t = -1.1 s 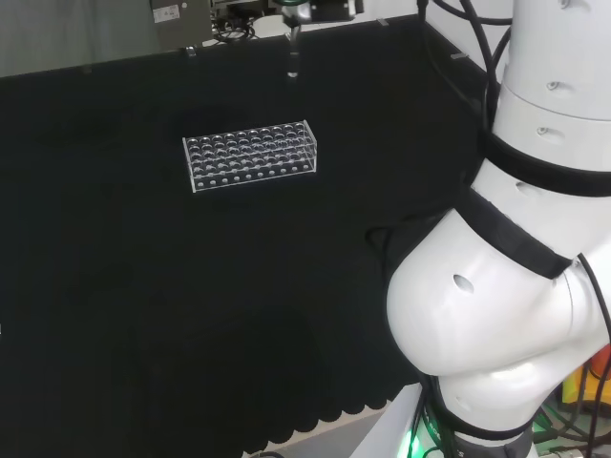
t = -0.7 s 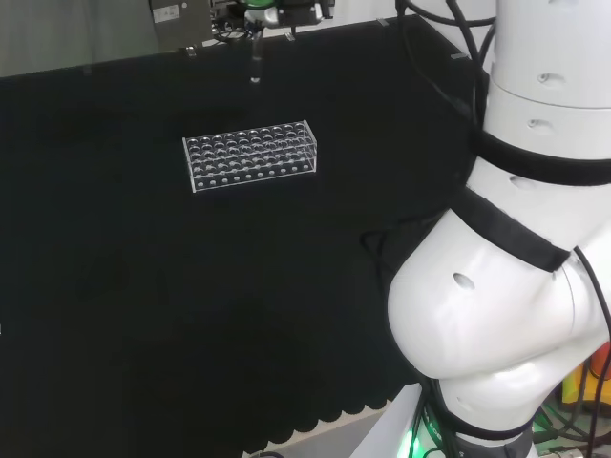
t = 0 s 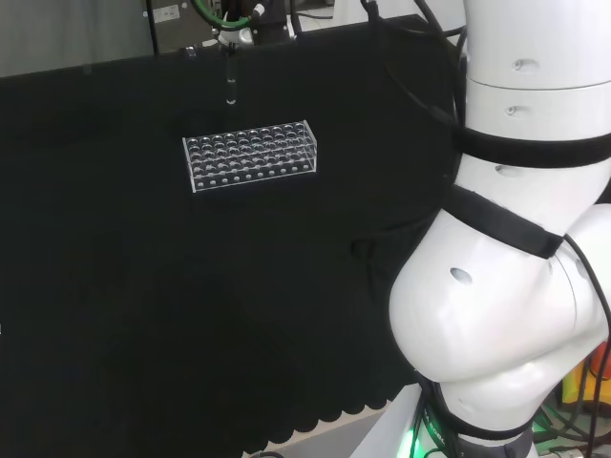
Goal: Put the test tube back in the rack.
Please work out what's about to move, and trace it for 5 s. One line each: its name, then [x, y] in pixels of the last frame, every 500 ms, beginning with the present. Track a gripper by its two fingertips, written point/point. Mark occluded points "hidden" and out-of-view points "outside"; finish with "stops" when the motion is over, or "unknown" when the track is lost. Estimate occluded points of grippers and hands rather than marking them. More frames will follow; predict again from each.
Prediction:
clear test tube: [231, 77] [234, 86] [242, 94] [246, 102] [249, 109] [251, 108] [252, 110] [252, 113] [252, 118] [251, 124] [252, 134]
robot gripper: [227, 58]/[235, 56] [229, 67]/[237, 65] [237, 75]/[244, 73] [241, 83]/[249, 81] [245, 88]/[252, 86] [246, 86]/[253, 84] [247, 89]/[255, 87] [247, 92]/[255, 90] [247, 97]/[254, 95] [244, 103]/[252, 101] [246, 113]/[254, 111]

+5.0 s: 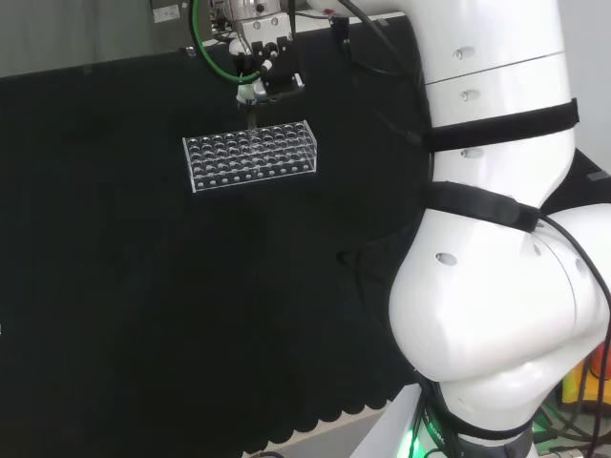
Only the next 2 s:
robot gripper: [246, 113]/[254, 111] [246, 120]/[254, 118] [244, 124]/[261, 121] [245, 120]/[258, 118] [245, 106]/[256, 104]

